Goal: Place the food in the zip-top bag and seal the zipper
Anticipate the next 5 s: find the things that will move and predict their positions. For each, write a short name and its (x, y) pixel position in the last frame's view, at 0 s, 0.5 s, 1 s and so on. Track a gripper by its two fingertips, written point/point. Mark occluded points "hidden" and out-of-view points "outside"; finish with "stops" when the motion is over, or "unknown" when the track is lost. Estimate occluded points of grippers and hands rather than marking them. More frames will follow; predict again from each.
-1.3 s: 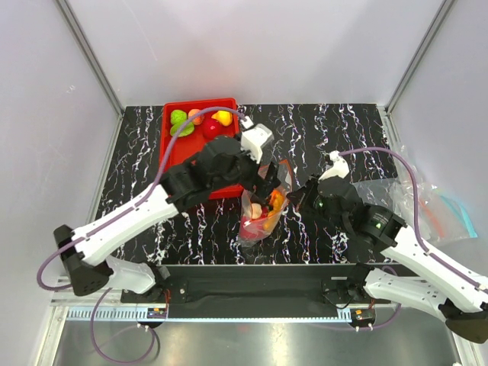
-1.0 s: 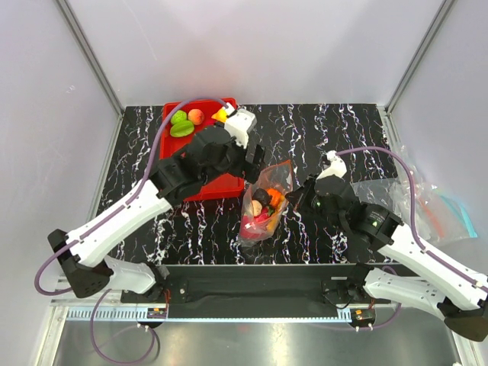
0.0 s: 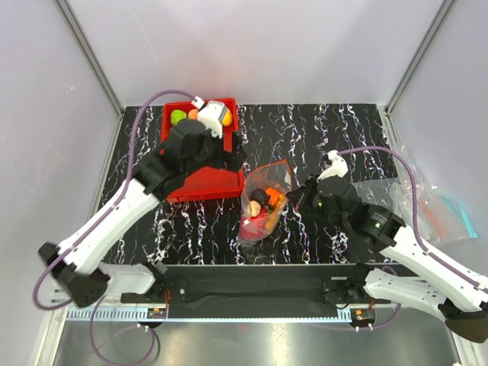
left gripper: (234, 172)/(243, 155) (233, 205)/(233, 184) (242, 234)/(229, 209) (247, 236)/(235, 211) (249, 230)/(243, 217) (247, 223)/(245, 219) (244, 221)/(241, 217) (239, 218)/(237, 215) (238, 219)/(236, 216) (238, 220)/(235, 217) (240, 224)/(234, 217)
right gripper: (286, 194)/(288, 197) (285, 193)/(287, 196) (284, 192)/(287, 195) (284, 192)/(287, 195) (284, 192)/(287, 195) (283, 190)/(289, 201) (288, 174)/(289, 187) (250, 190)/(266, 202) (240, 206)/(256, 213) (235, 212)/(246, 216) (235, 211)/(243, 214)

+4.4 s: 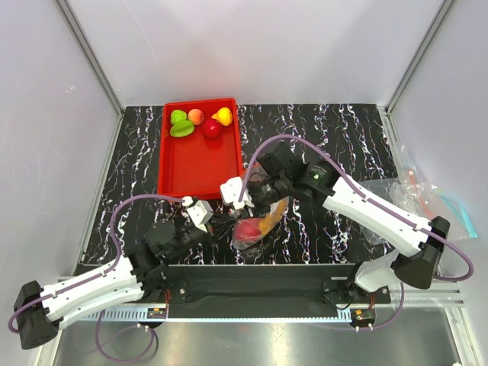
clear zip-top bag with orange zipper: (260, 207) (260, 208) (261, 209) (262, 210) (259, 212) (248, 219) (235, 224) (231, 212) (227, 200) (225, 195) (224, 191)
left gripper: (238, 220)/(236, 217) (240, 223)/(234, 217) (241, 226)/(232, 215) (241, 225)/(232, 212) (237, 218)/(234, 215) (220, 215)/(218, 212) (196, 210)/(193, 206) (196, 208)/(194, 197) (201, 211)/(198, 187) (187, 216)/(192, 191) (181, 230)/(183, 201)
right gripper: (236, 212)/(247, 216) (235, 212)/(244, 214) (234, 211)/(241, 213) (236, 212)/(240, 213) (235, 212)/(240, 213) (243, 207)/(248, 210) (269, 203)/(273, 207) (258, 181)/(263, 185) (245, 161)/(258, 172) (271, 174)/(282, 189) (300, 191)/(310, 210)

